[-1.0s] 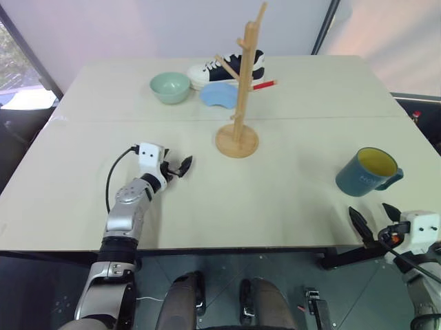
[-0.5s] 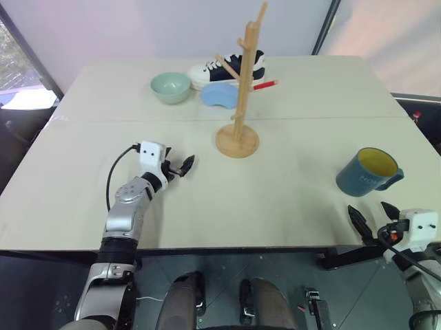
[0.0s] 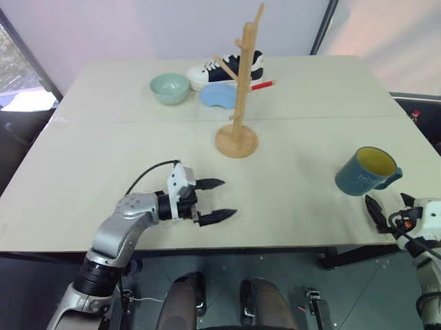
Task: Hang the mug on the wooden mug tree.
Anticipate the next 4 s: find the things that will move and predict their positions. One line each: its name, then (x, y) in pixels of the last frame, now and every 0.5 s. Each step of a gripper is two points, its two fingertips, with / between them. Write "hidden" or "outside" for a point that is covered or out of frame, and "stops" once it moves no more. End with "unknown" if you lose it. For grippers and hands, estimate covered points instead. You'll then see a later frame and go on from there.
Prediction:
teal mug with yellow interior: (368, 171) (368, 171) (366, 170) (361, 168) (331, 147) (300, 126) (272, 109) (260, 104) (248, 107)
left gripper: (225, 182)/(238, 210) (228, 184)/(240, 213) (230, 186)/(241, 217) (229, 184)/(240, 215) (211, 169)/(225, 197) (193, 153)/(211, 178) (178, 141)/(199, 164) (174, 142)/(195, 164) (173, 142)/(194, 164)
right gripper: (365, 195)/(400, 193) (373, 189)/(410, 187) (376, 183)/(413, 181) (369, 179)/(403, 177) (339, 149)/(363, 145) (310, 120)/(323, 114) (283, 94)/(287, 88) (271, 89)/(275, 83) (258, 91)/(262, 84)

